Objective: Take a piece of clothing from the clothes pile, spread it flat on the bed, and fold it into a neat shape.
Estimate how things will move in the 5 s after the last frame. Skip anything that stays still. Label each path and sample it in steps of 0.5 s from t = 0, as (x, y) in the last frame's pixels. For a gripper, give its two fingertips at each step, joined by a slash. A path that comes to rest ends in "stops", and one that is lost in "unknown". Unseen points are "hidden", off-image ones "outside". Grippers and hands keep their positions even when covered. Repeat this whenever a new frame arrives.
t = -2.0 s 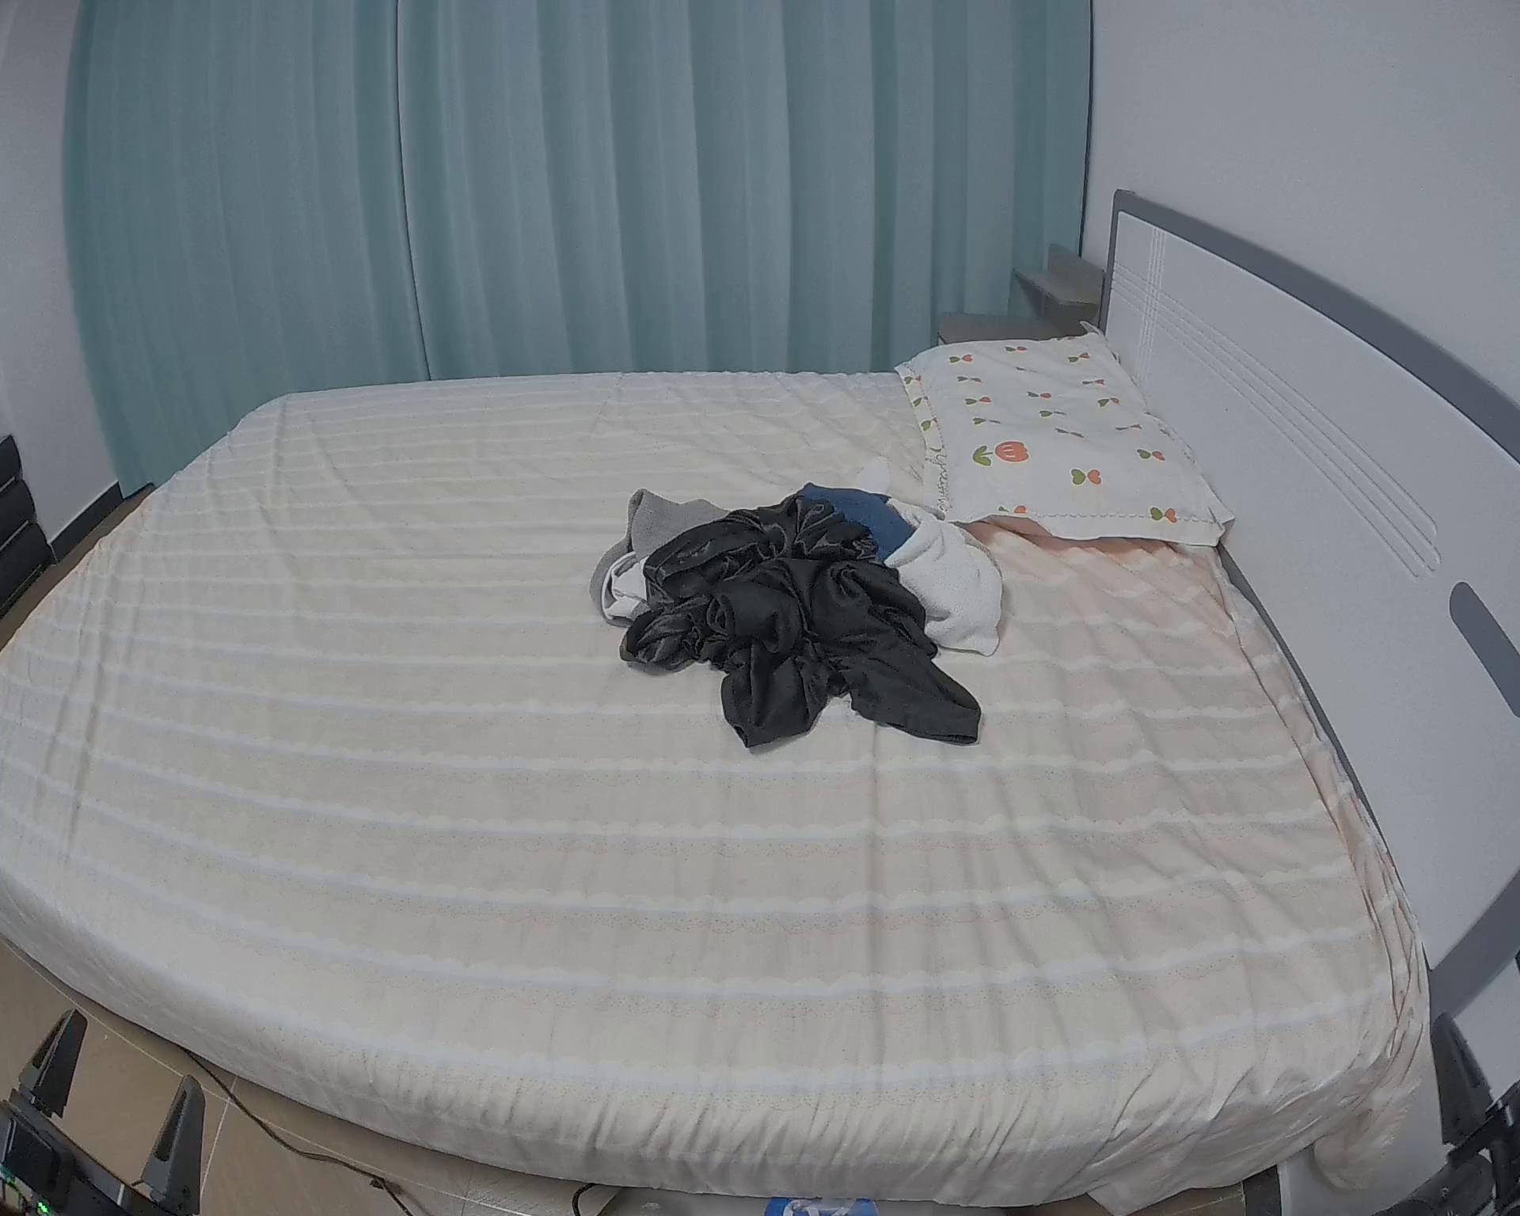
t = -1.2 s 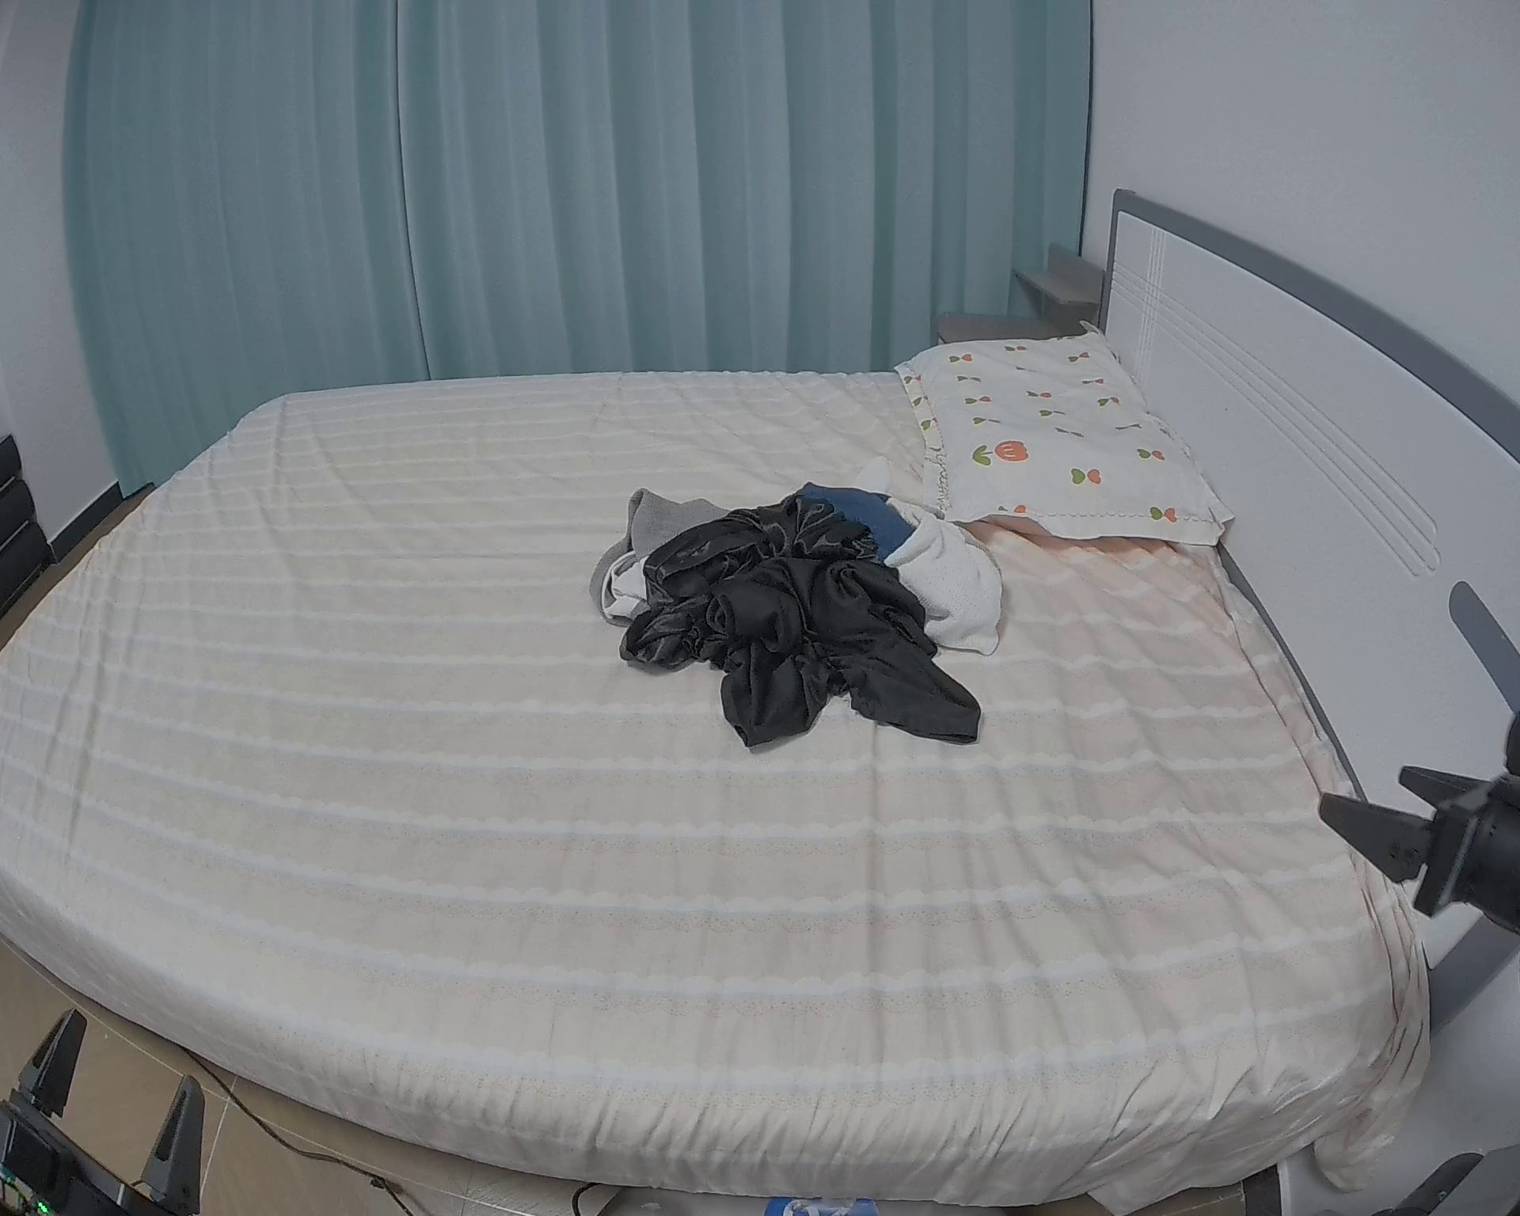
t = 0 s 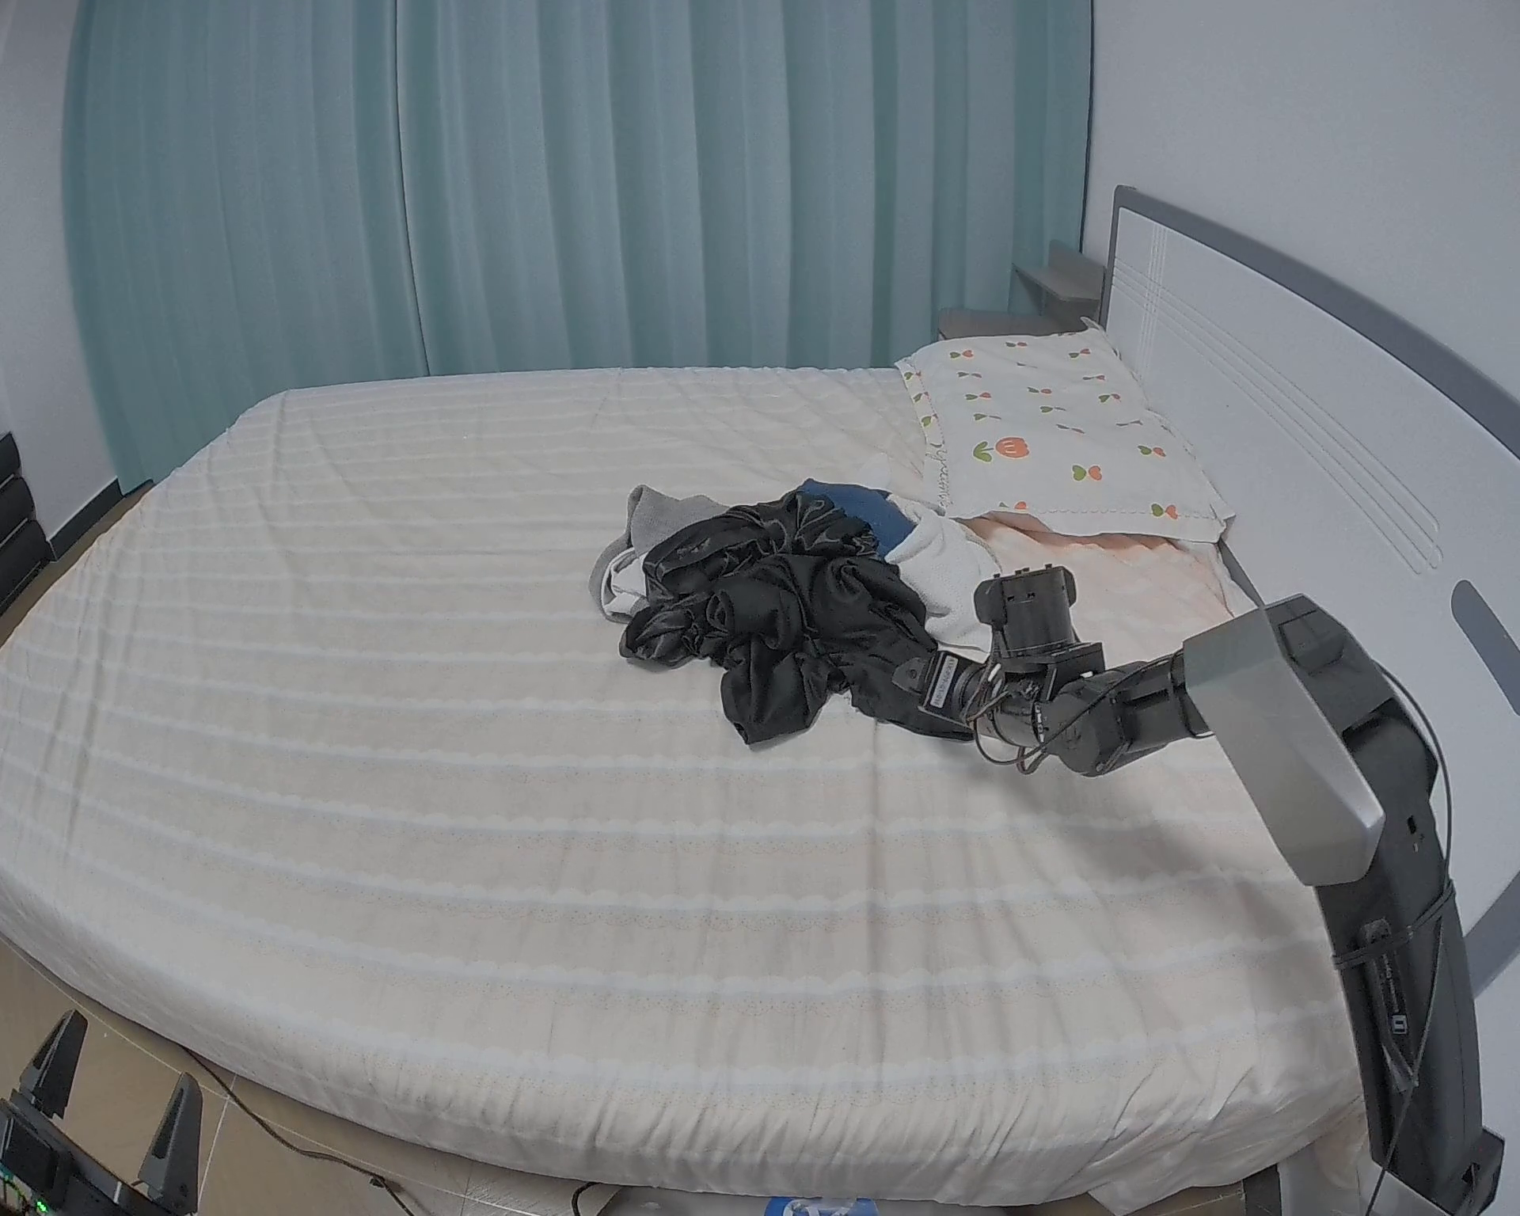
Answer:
black T-shirt: (831, 648) (831, 648) (831, 648) (831, 646) (838, 658) (851, 682) (864, 705) (877, 724) (894, 741) (922, 764) (946, 781)
robot's left gripper: (80, 1014)/(187, 1076) (80, 1014)/(188, 1076) (80, 1014)/(188, 1077) (80, 1013)/(188, 1077) (80, 1014)/(188, 1077) (80, 1014)/(187, 1076) (58, 992)/(163, 1060) (41, 845)/(144, 934) (311, 794)/(436, 878) (601, 751)/(733, 816) (724, 761)/(844, 825)
robot's right gripper: (903, 671)/(989, 704) (913, 695)/(992, 728) (919, 698)/(952, 711) (946, 687)/(951, 689) (955, 748)/(959, 751) (957, 815)/(962, 817) (977, 859)/(982, 861) (1019, 793)/(1024, 795) (1075, 740)/(1078, 741) (1117, 789)/(1120, 790) (1173, 750)/(1175, 751)

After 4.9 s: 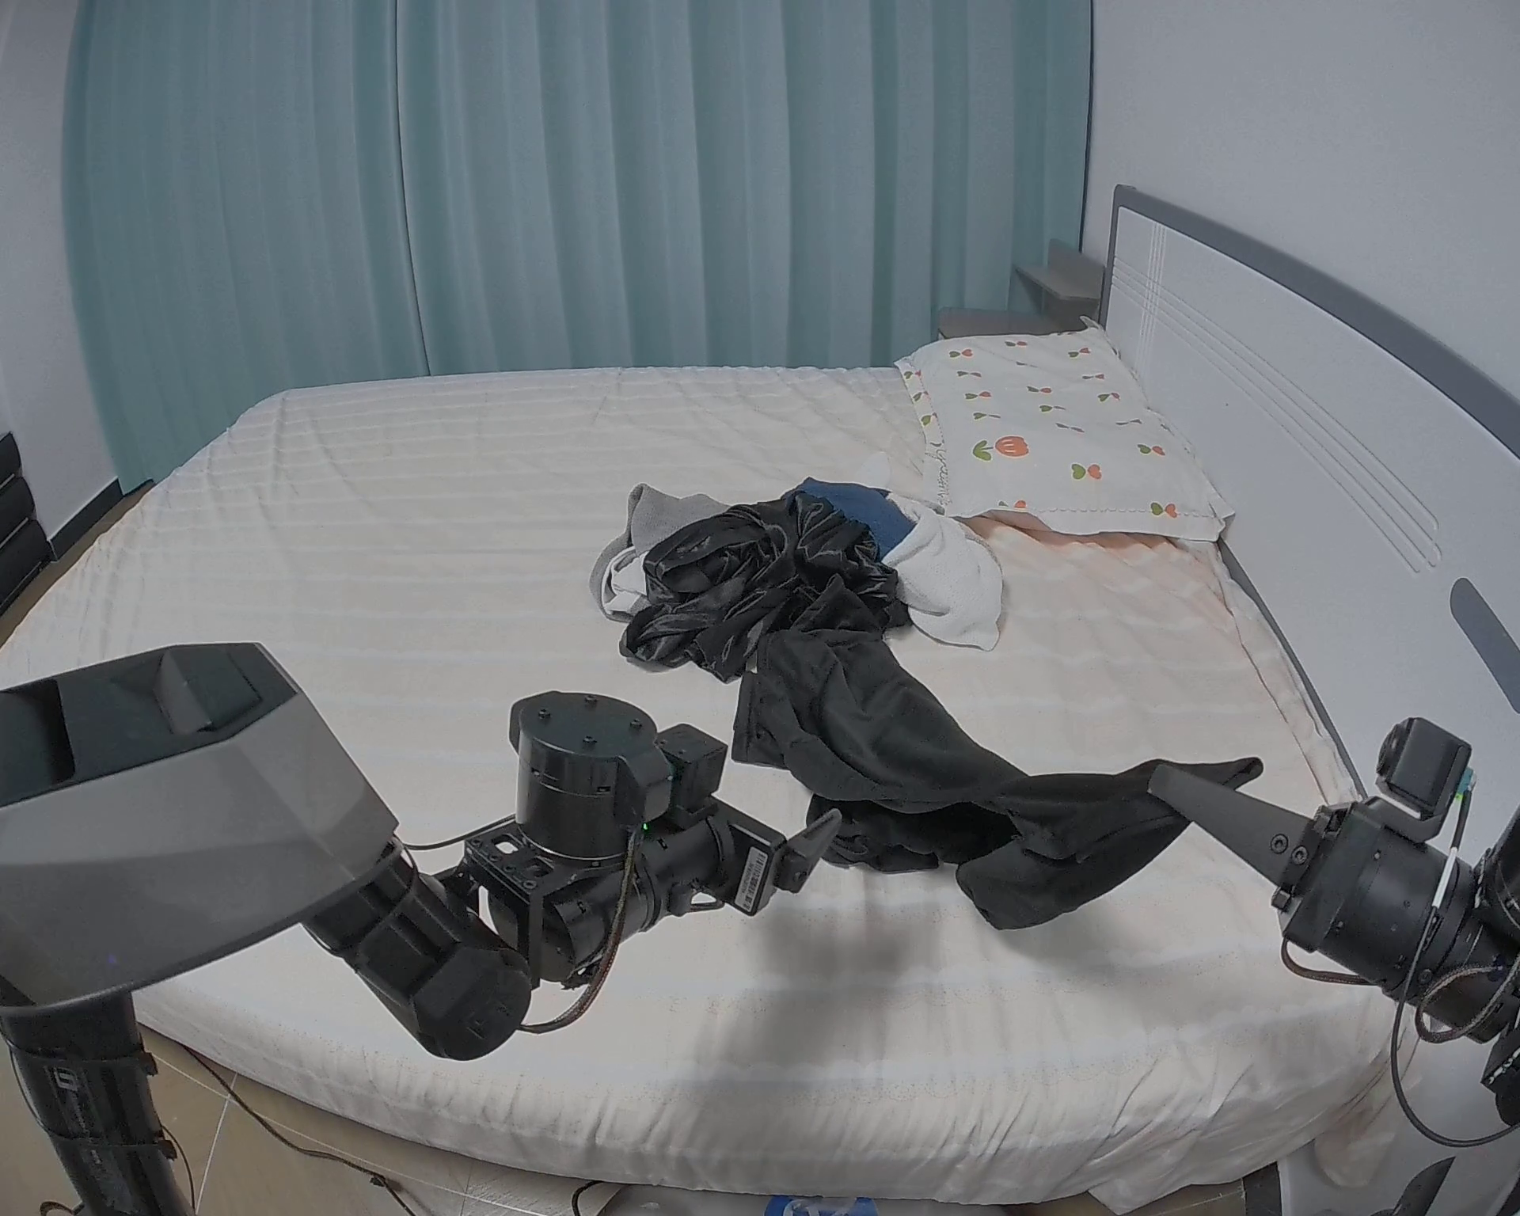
black T-shirt: (945, 781) (954, 777) (977, 758) (997, 743) (993, 765) (926, 808) (871, 822) (829, 835) (812, 835) stops
robot's left gripper: (715, 757)/(837, 820) (738, 740)/(858, 801) (740, 694)/(859, 727) (705, 728)/(808, 736) (749, 755)/(763, 753) (724, 778)/(732, 777) (679, 761)/(687, 757) (631, 805)/(638, 801) (604, 822)/(610, 817) (591, 802)/(596, 797) (581, 784)/(587, 779)
robot's right gripper: (1175, 758)/(1176, 759) (1119, 675)/(1122, 676) (1117, 589)/(1119, 590) (1178, 550)/(1176, 552) (1166, 599)/(1166, 601) (1083, 673)/(1085, 674) (1001, 531)/(1004, 534) (992, 671)/(995, 675) (996, 715)/(1000, 718) (1010, 707)/(1014, 710) (1018, 701)/(1022, 704)

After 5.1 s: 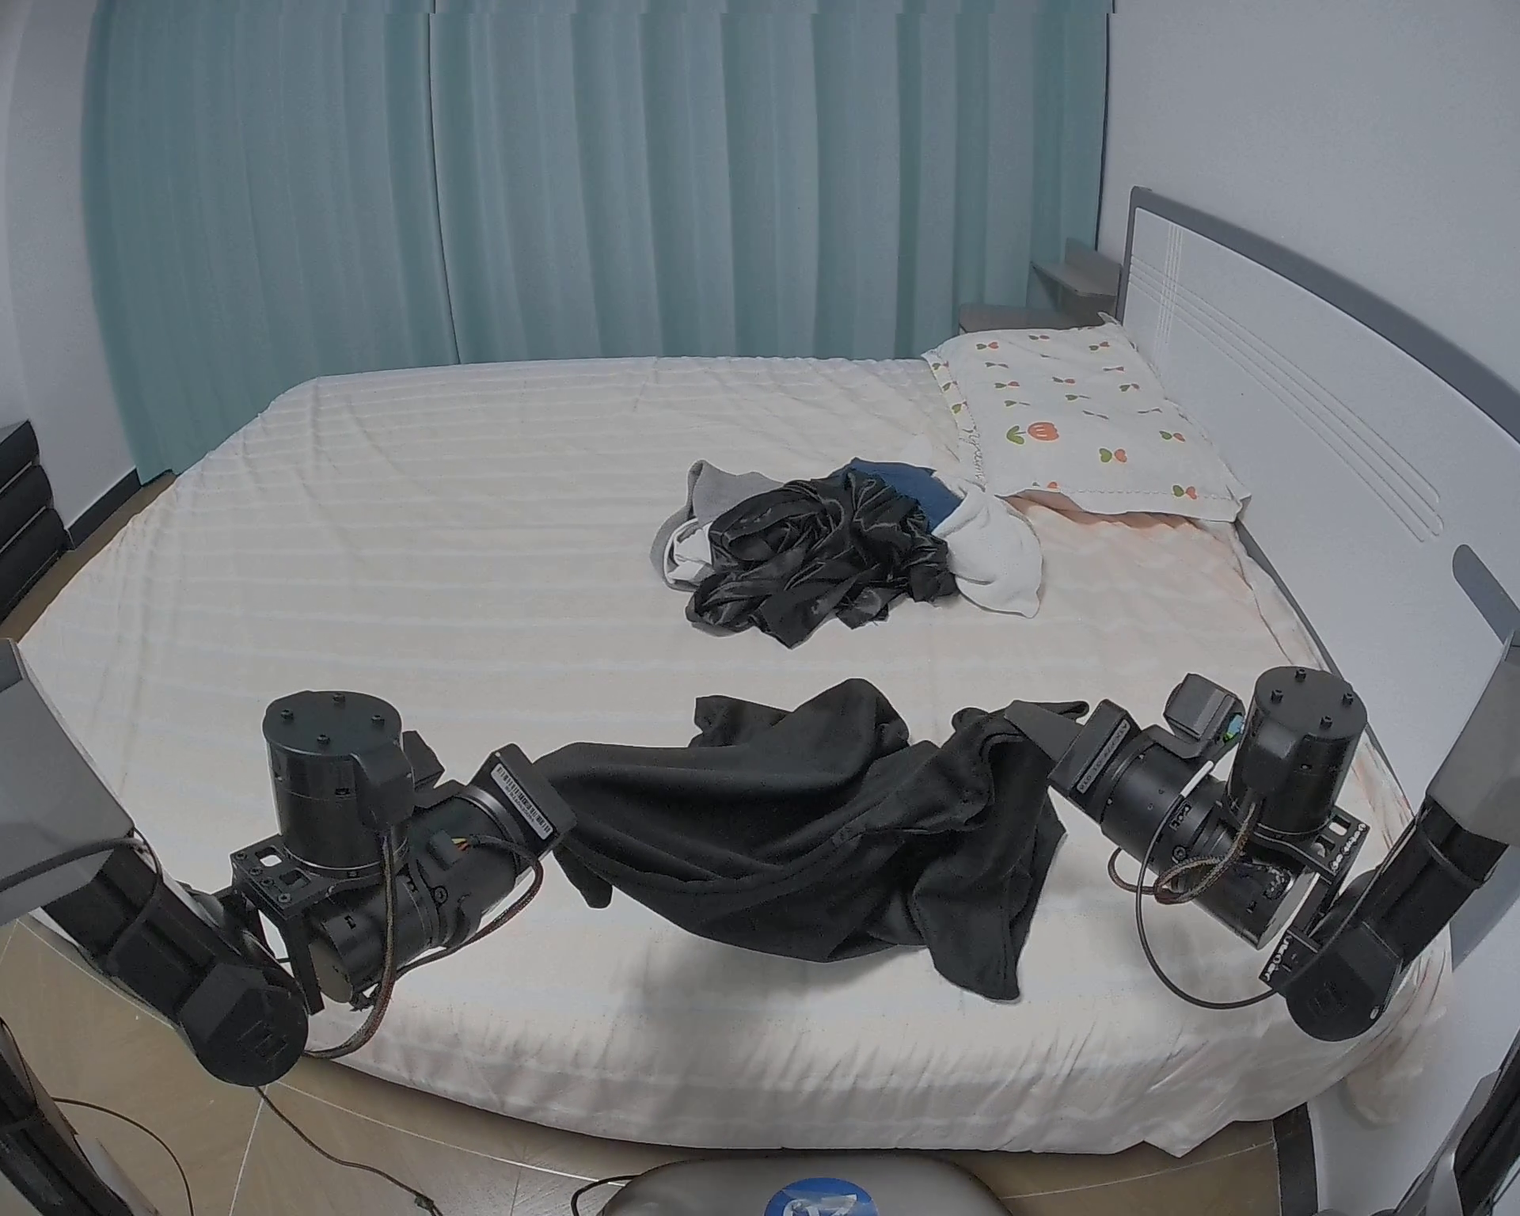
black T-shirt: (810, 829) (846, 829) (849, 829) (862, 831) (866, 833) (873, 837) (874, 829) (893, 790) (906, 736) (911, 677) (897, 648)
robot's left gripper: (580, 781)/(585, 775) (572, 765)/(578, 759) (561, 748)/(567, 742) (556, 740)/(561, 734) (552, 738)/(557, 732) (549, 748)/(555, 742) (550, 746)/(556, 740) (520, 713)/(526, 706) (449, 527)/(454, 518) (504, 496)/(510, 487) (561, 533)/(566, 526)
robot's right gripper: (1023, 697)/(1027, 701) (1037, 679)/(1041, 682) (1048, 651)/(1053, 654) (1051, 644)/(1055, 647) (1056, 636)/(1060, 639) (1058, 633)/(1062, 637) (1072, 627)/(1076, 630) (1188, 588)/(1191, 592) (1389, 153)/(1390, 161) (1257, 90)/(1260, 97) (1170, 187)/(1174, 192)

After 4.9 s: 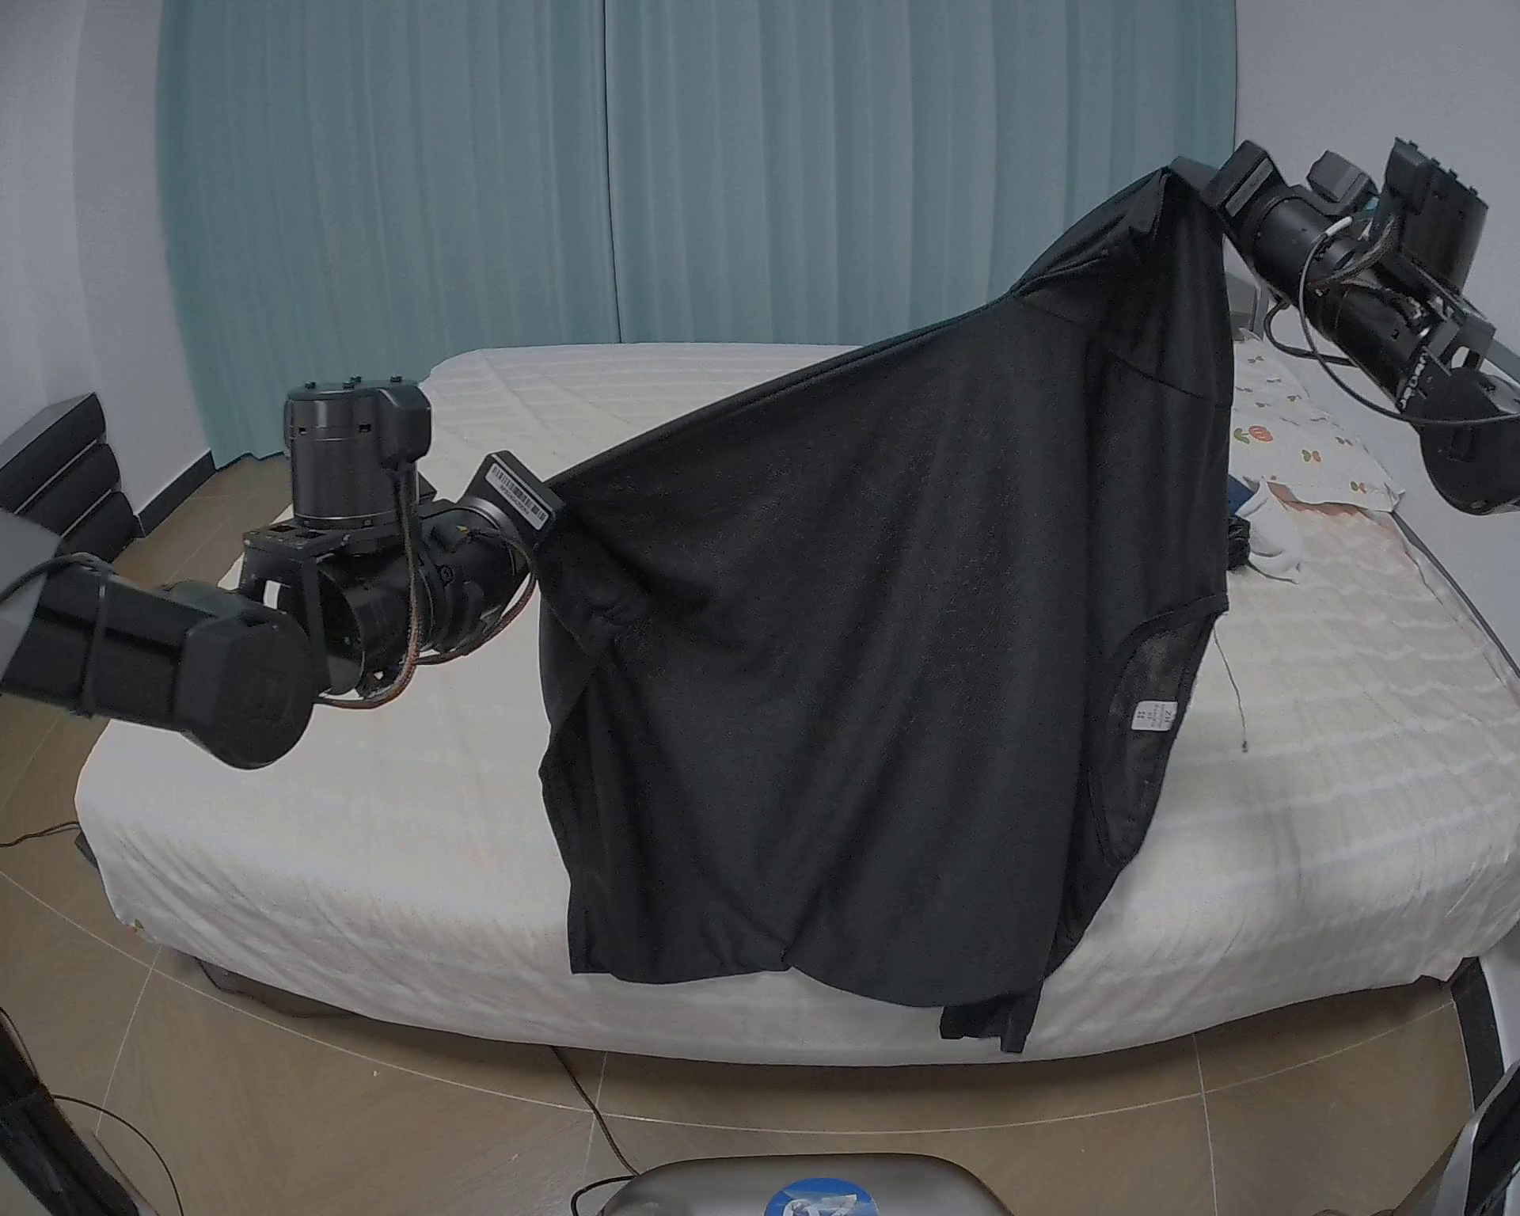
black T-shirt: (907, 636) (861, 699) (846, 783) (834, 844) (826, 870) stops
robot's left gripper: (554, 528)/(559, 521) (571, 540)/(576, 533) (595, 609)/(599, 604) (572, 673)/(625, 608) (521, 703)/(582, 633) (501, 702)/(573, 643) (526, 734)/(590, 664) (523, 740)/(570, 652) (501, 742)/(558, 659) (482, 788)/(538, 704) (466, 808)/(511, 715)
robot's right gripper: (1182, 174)/(1186, 179) (1126, 244)/(1130, 248) (1079, 382)/(1084, 385) (1020, 476)/(1085, 516) (1027, 582)/(1101, 622) (1025, 675)/(1101, 706) (1031, 695)/(1106, 726) (1034, 705)/(1108, 736) (1057, 695)/(1128, 731) (1055, 714)/(1120, 756) (1038, 722)/(1095, 772)

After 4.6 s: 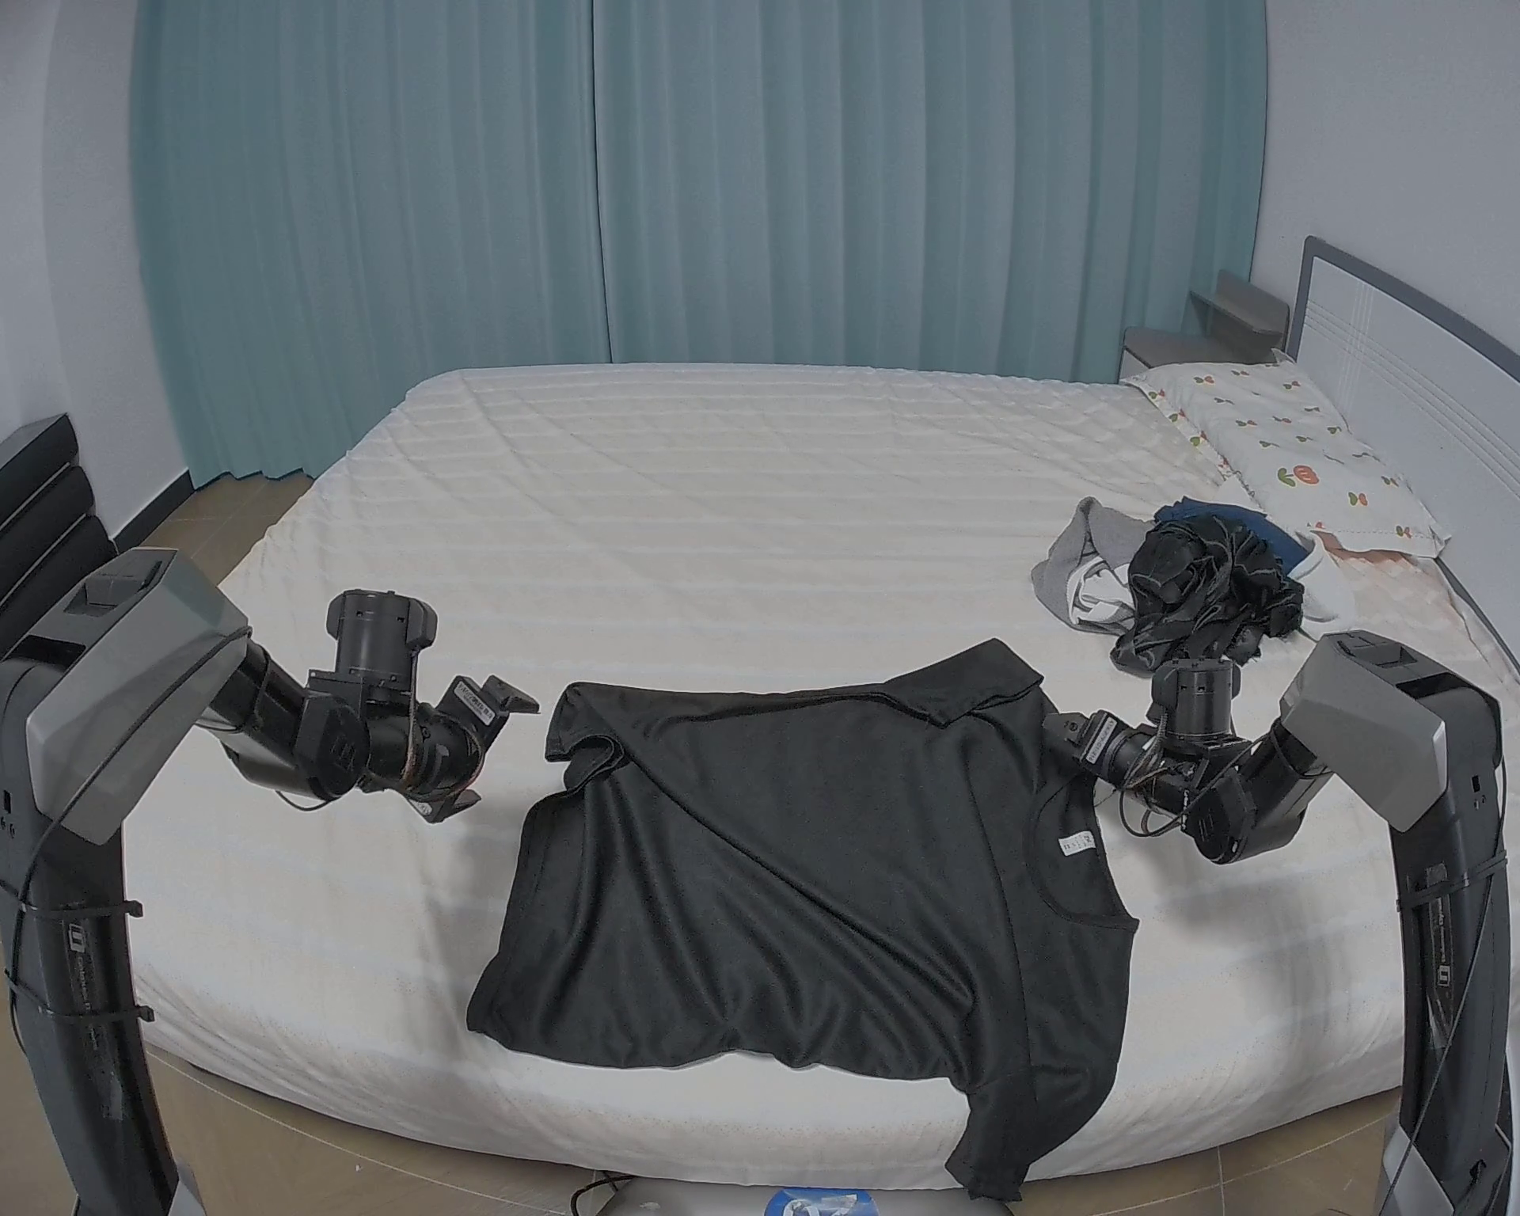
black T-shirt: (824, 881) (827, 881) (830, 881) (837, 879) (838, 879) (838, 879) (838, 871) (837, 862) (836, 854) stops
robot's left gripper: (476, 797)/(533, 713) (467, 812)/(509, 719) (475, 849)/(518, 758) (483, 861)/(528, 772) (485, 871)/(531, 781) (482, 872)/(528, 782) (482, 893)/(534, 809) (493, 910)/(551, 828) (494, 927)/(559, 853) (491, 933)/(559, 860) (481, 958)/(558, 898)
robot's right gripper: (1052, 714)/(1114, 759) (1037, 720)/(1093, 770) (1083, 716)/(1087, 721) (1121, 692)/(1124, 697) (1115, 659)/(1158, 719) (1124, 667)/(1178, 728) (1108, 796)/(1165, 852) (1091, 867)/(1150, 917) (1085, 900)/(1151, 939) (1091, 950)/(1104, 956) (1146, 957)/(1150, 958)

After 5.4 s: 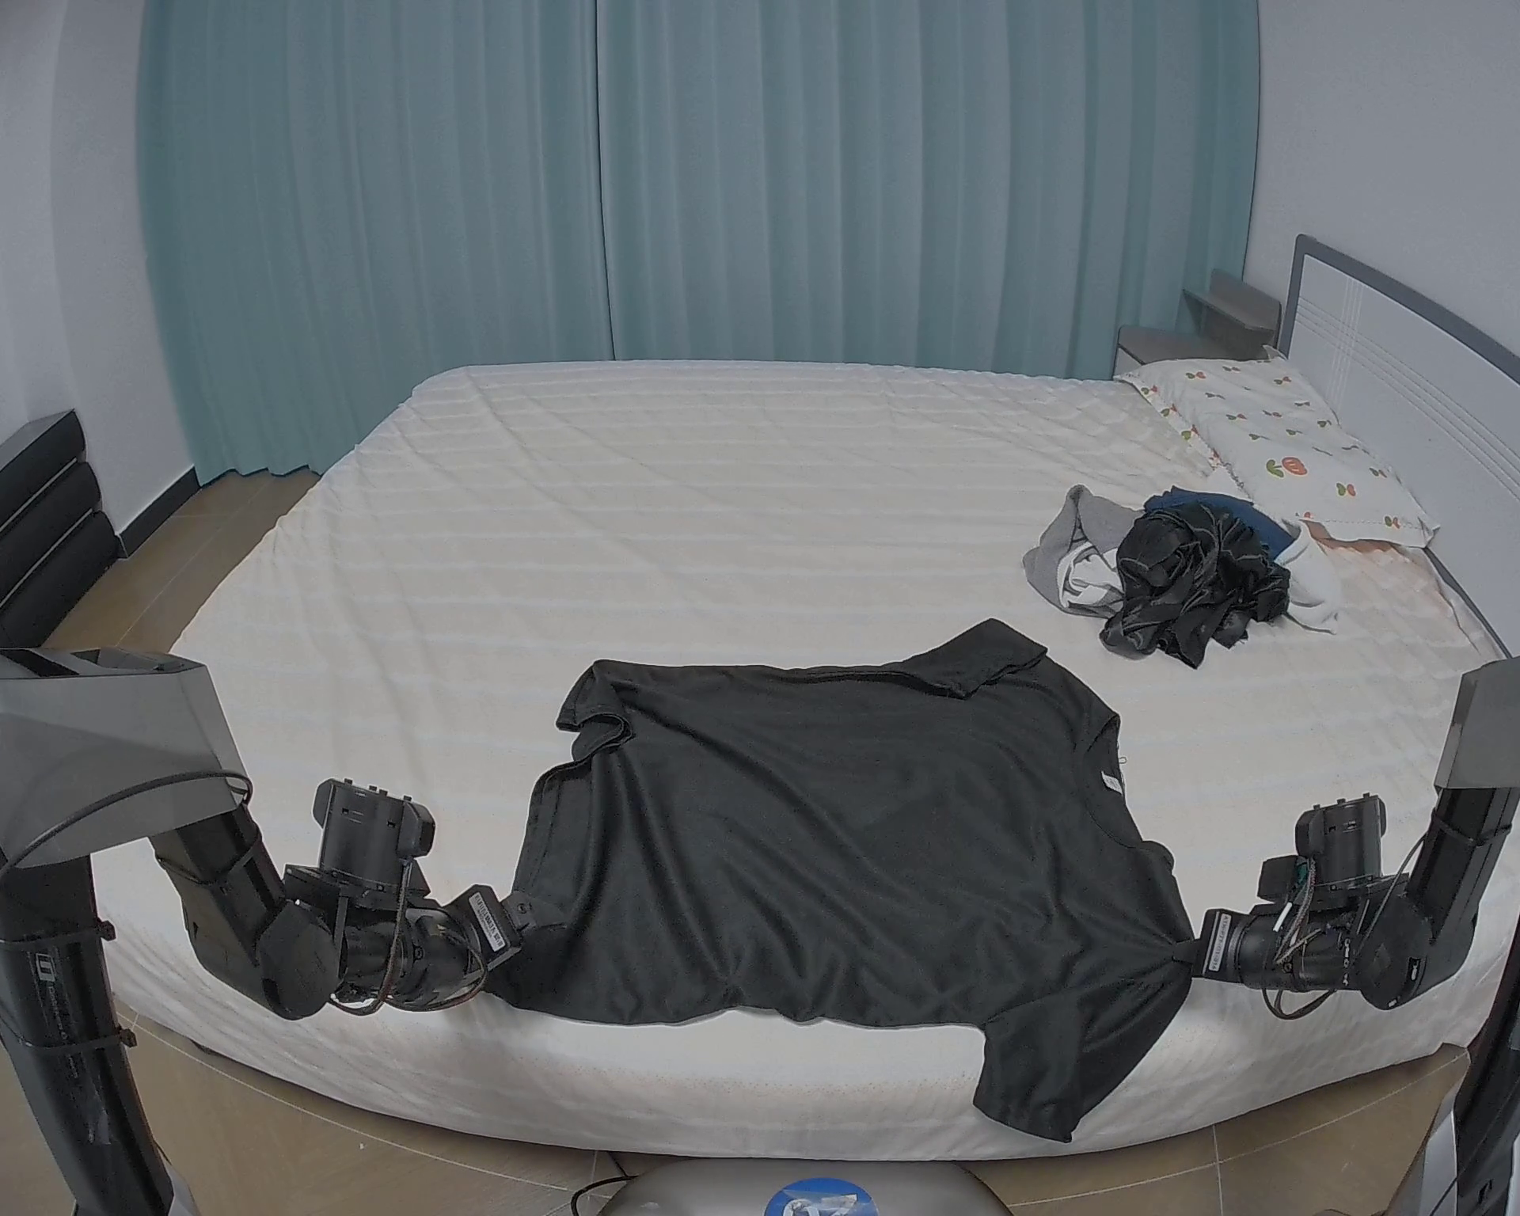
black T-shirt: (848, 850) (850, 850) (850, 850) (856, 852) (859, 854) (857, 857) (857, 857) (858, 865) (861, 896) (864, 917) (864, 917)
robot's left gripper: (480, 973)/(562, 919) (481, 970)/(566, 919) (507, 960)/(512, 958) (480, 976)/(485, 974) (466, 991)/(472, 990) (424, 1011)/(513, 990) (413, 988)/(514, 958) (435, 937)/(528, 891) (447, 877)/(529, 814) (490, 773)/(564, 705) (546, 779)/(618, 714)
robot's right gripper: (1184, 942)/(1188, 943) (1189, 939)/(1194, 940) (1195, 935)/(1199, 935) (1225, 914)/(1229, 915) (1216, 911)/(1220, 912) (1201, 935)/(1206, 936) (1177, 898)/(1251, 913) (1182, 880)/(1255, 896) (1167, 894)/(1241, 907) (1159, 904)/(1234, 917) (1157, 908)/(1232, 921)

